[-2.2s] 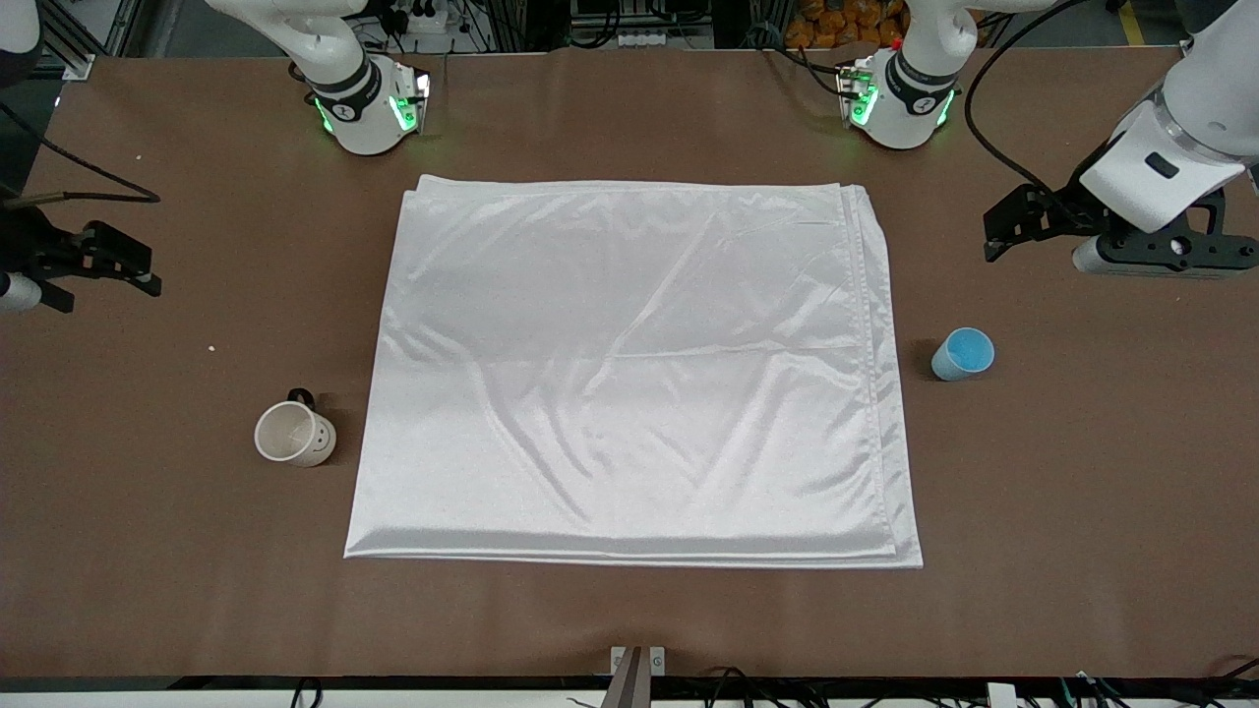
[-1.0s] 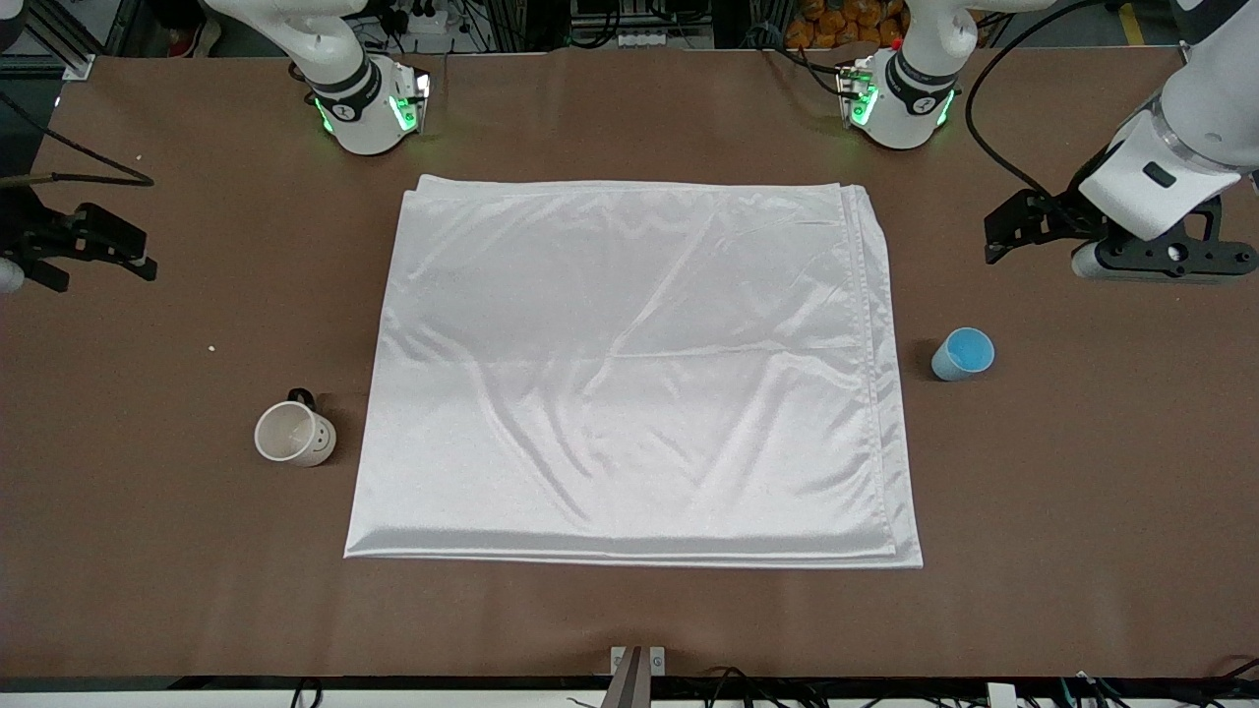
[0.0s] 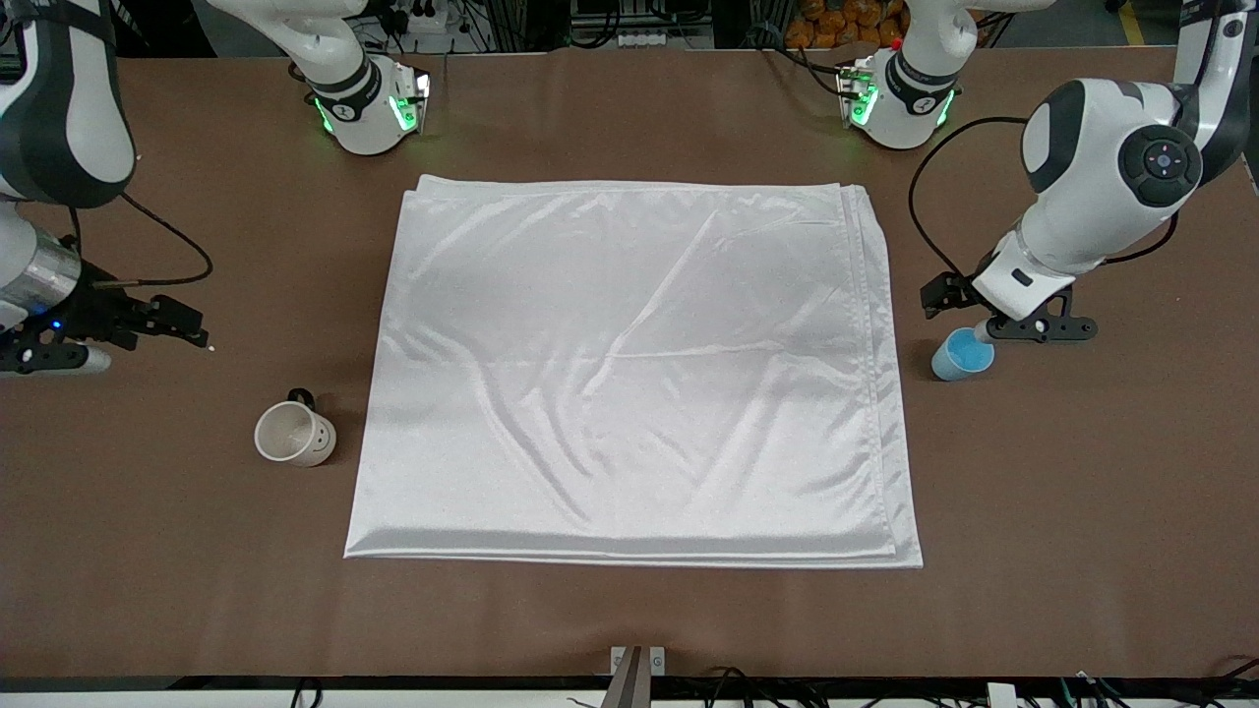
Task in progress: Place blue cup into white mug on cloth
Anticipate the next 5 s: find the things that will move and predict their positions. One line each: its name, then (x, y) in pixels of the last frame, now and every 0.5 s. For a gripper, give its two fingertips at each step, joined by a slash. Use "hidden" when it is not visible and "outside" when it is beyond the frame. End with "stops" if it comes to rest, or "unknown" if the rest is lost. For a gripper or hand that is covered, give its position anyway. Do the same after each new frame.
white mug: (295, 433) (295, 433) (295, 433) (295, 433) (295, 433) (295, 433) (294, 433) (291, 436) (304, 441) (347, 441) (438, 424)
blue cup: (962, 354) (962, 354) (962, 354) (960, 357) (965, 359) (971, 361) (987, 362) (1009, 359) (1019, 348) (1020, 344) (1002, 357)
robot's left gripper: (929, 315)/(990, 315) (940, 338)/(996, 338) (920, 354)/(972, 354) (917, 359)/(958, 358) (939, 360)/(945, 361) (950, 364)/(952, 365) (970, 365)/(972, 365) (990, 359)/(993, 359) (998, 340)/(1001, 340) stops
robot's right gripper: (137, 343)/(202, 340) (194, 385)/(252, 381) (242, 403)/(295, 399) (251, 405)/(303, 400) (260, 407)/(305, 402) (263, 404)/(308, 400) (270, 404)/(311, 400) (287, 405)/(298, 404) (273, 407)/(284, 406) (360, 402)/(371, 402) (503, 358)/(515, 359)

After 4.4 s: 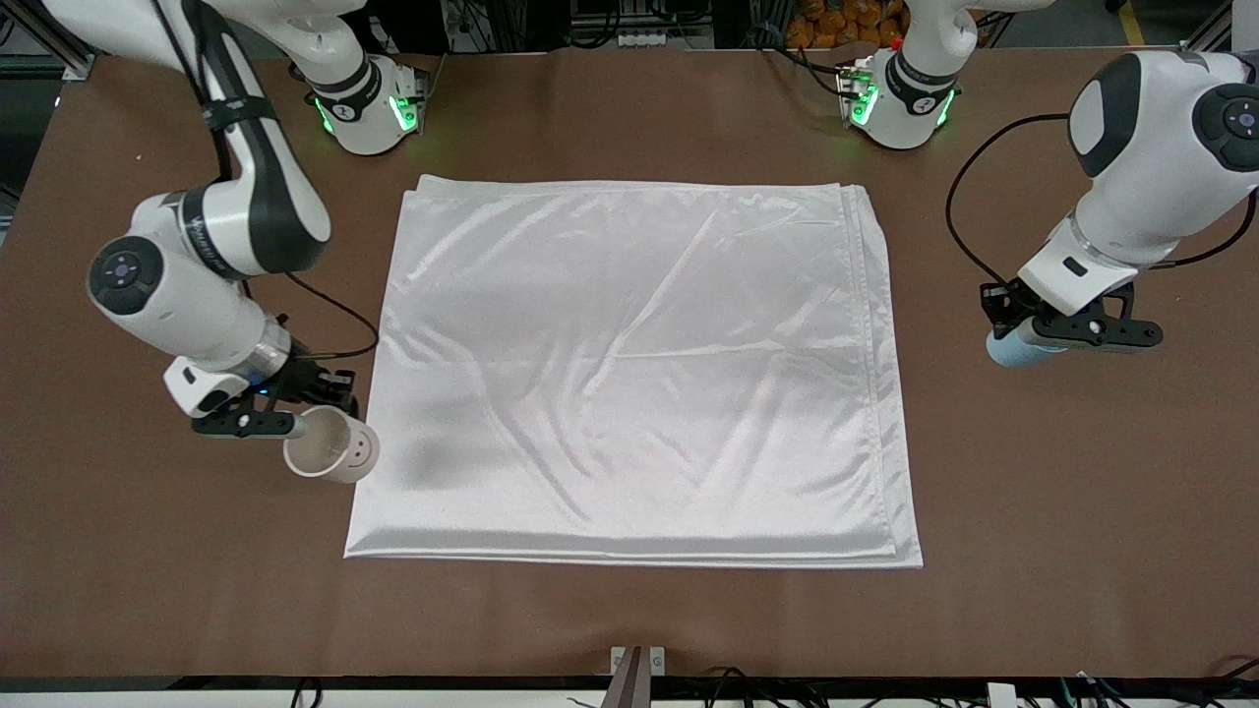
white mug: (330, 444) (422, 427) (514, 409) (605, 391) stops
blue cup: (1023, 342) (1005, 355) (988, 367) (970, 379) hidden hidden hidden hidden (626, 380) (616, 381) (608, 388)
robot's left gripper: (998, 335)/(1001, 335) (1004, 338)/(1007, 338) (993, 347)/(995, 347) (941, 371)/(944, 372) (865, 399)/(868, 399) (792, 400)/(795, 400) (694, 391)/(696, 391) (627, 390)/(629, 389) (608, 383)/(610, 382) (595, 375)/(597, 375) (579, 378)/(609, 378)
robot's right gripper: (333, 405)/(345, 405) (481, 367)/(493, 368) (569, 345)/(580, 347) (608, 354)/(618, 356) (606, 353)/(628, 356) (559, 339)/(617, 352) (462, 313)/(528, 330) (332, 292)/(405, 305) (176, 285)/(254, 290) (131, 289)/(211, 291) (103, 285)/(186, 278)

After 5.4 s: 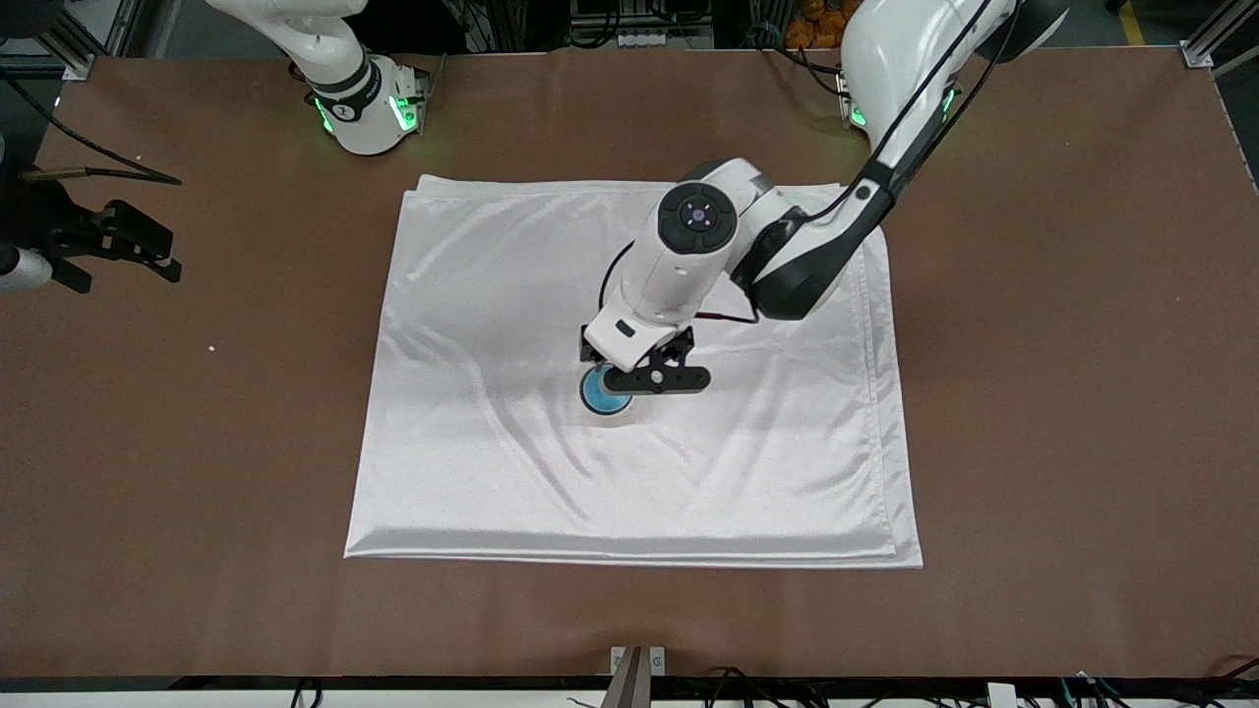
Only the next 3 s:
robot's left gripper: (597, 365)/(646, 364) (707, 326)/(776, 329) (891, 260)/(969, 267) (988, 248)/(1070, 249) (1025, 243)/(1110, 240) (1026, 257)/(1110, 254) (1022, 263)/(1105, 261)
robot's right gripper: (94, 285)/(176, 275) (91, 285)/(173, 275) (106, 266)/(186, 255) (107, 254)/(187, 243) stops

